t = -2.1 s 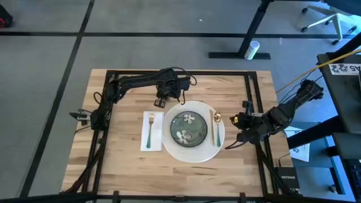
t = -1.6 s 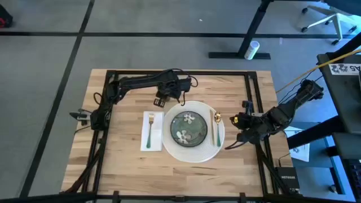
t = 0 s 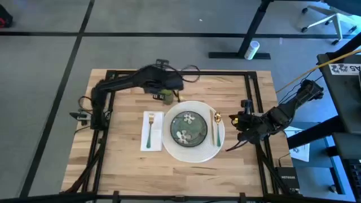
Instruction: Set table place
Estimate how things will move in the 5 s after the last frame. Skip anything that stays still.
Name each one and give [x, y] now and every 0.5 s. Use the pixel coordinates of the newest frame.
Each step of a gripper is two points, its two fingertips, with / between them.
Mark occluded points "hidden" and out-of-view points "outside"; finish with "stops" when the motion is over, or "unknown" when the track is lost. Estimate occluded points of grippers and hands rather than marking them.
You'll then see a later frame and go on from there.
green drinking glass: [167, 92] [167, 92] [167, 92] [167, 92] [167, 92] [167, 92] [167, 92] [167, 92] [167, 92] [170, 87] [190, 83]
left gripper: [164, 96]/[165, 92] [150, 95]/[152, 93] [142, 83]/[143, 82] [144, 93]/[145, 92] [146, 103]/[147, 101] [147, 109]/[147, 107] [145, 109]/[145, 108] stops
right gripper: [228, 116]/[230, 118] [219, 113]/[221, 116] [208, 104]/[209, 109] [199, 101]/[200, 105] [190, 98]/[192, 101] [181, 95]/[184, 99] [173, 94]/[176, 98] [169, 92]/[173, 97] [168, 93]/[171, 96] [172, 87]/[174, 89] [192, 84]/[194, 85]

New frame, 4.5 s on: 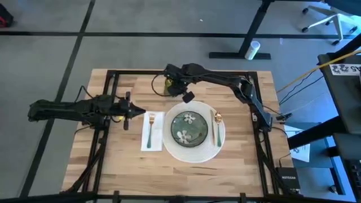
green drinking glass: [170, 87] [190, 83] [206, 86] [214, 95] stops
right gripper: [172, 87]/[174, 89] [192, 84]/[194, 85] [209, 86]/[211, 88] [217, 95]/[219, 96] [218, 95]/[221, 97] stops

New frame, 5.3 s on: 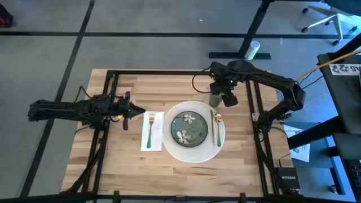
left gripper: [146, 111]/[146, 110] [135, 108]/[135, 106] [127, 106]/[127, 104] [124, 104]/[124, 102] [127, 104]/[127, 102] [134, 107]/[134, 105] [136, 108]/[136, 106] [137, 109]/[137, 107] [139, 108]/[139, 106] [140, 113]/[140, 112] [141, 118]/[141, 116]
right gripper: [217, 91]/[222, 95] [218, 87]/[223, 91] [230, 85]/[234, 89] [244, 83]/[246, 87] [230, 89]/[230, 91] [222, 97]/[222, 98] [225, 99]/[226, 101] [224, 102]/[224, 103] [222, 106]/[222, 107] [221, 110]/[221, 111] [221, 113]/[221, 114]

